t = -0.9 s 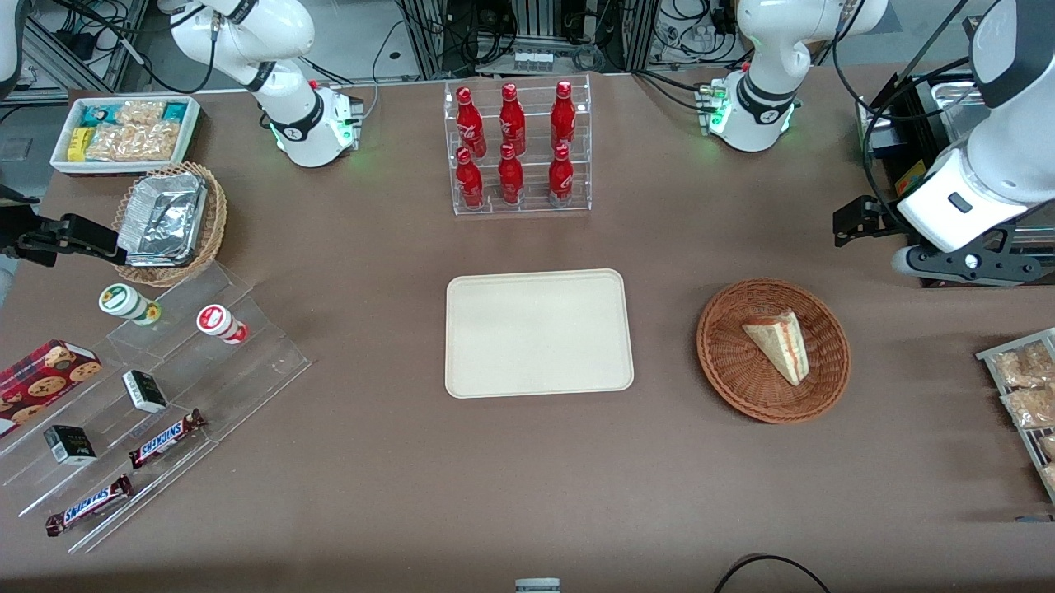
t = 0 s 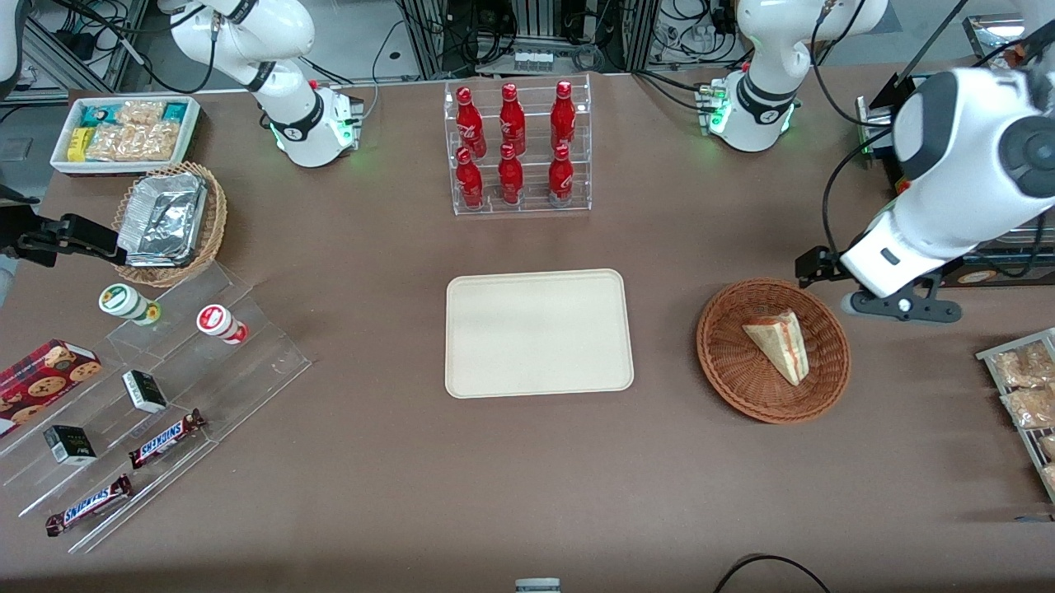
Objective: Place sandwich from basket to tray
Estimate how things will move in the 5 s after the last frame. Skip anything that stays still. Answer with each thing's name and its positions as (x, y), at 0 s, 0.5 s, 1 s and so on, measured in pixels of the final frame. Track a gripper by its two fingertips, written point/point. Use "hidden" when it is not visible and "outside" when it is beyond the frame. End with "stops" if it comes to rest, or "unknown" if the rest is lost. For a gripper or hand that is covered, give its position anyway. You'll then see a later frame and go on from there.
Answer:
triangular sandwich: (780, 344) (780, 344) (780, 344) (780, 344) (780, 344) (761, 347) (730, 351) (685, 352) (598, 343) (553, 338) (544, 336)
gripper: (803, 284)/(862, 290) (777, 309)/(828, 314) (778, 332)/(818, 315) (774, 339)/(805, 312) (764, 339)/(794, 313) (773, 337)/(785, 326) (763, 339)/(769, 334) (674, 332)/(682, 329) (586, 325)/(594, 322) (536, 316)/(543, 314) (528, 314)/(535, 312)

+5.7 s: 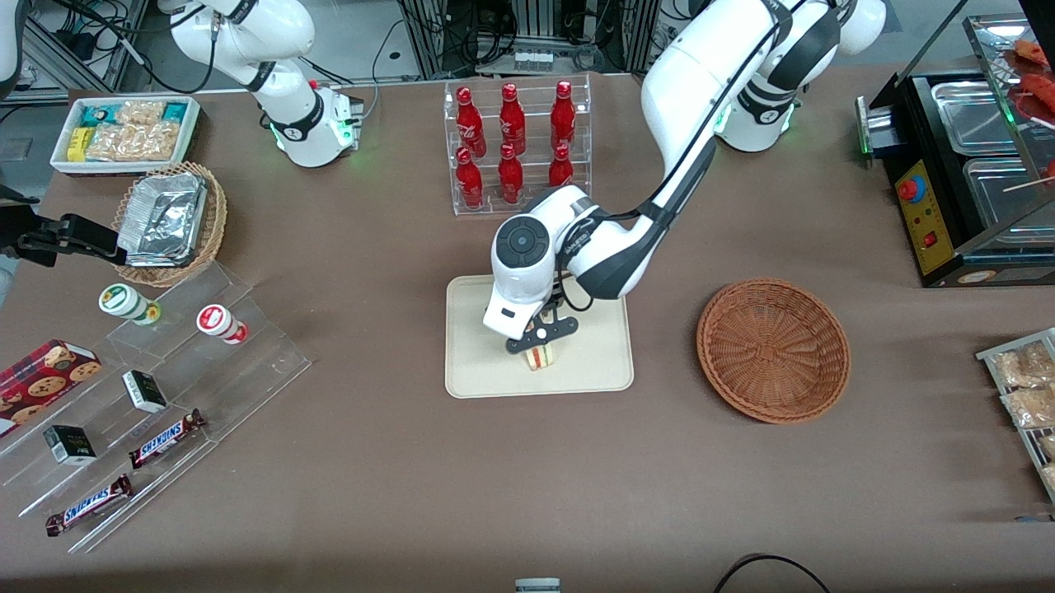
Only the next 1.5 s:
gripper: (511, 326)/(544, 314) (571, 354)/(618, 333) (694, 348)/(748, 334) (781, 328)/(842, 325)

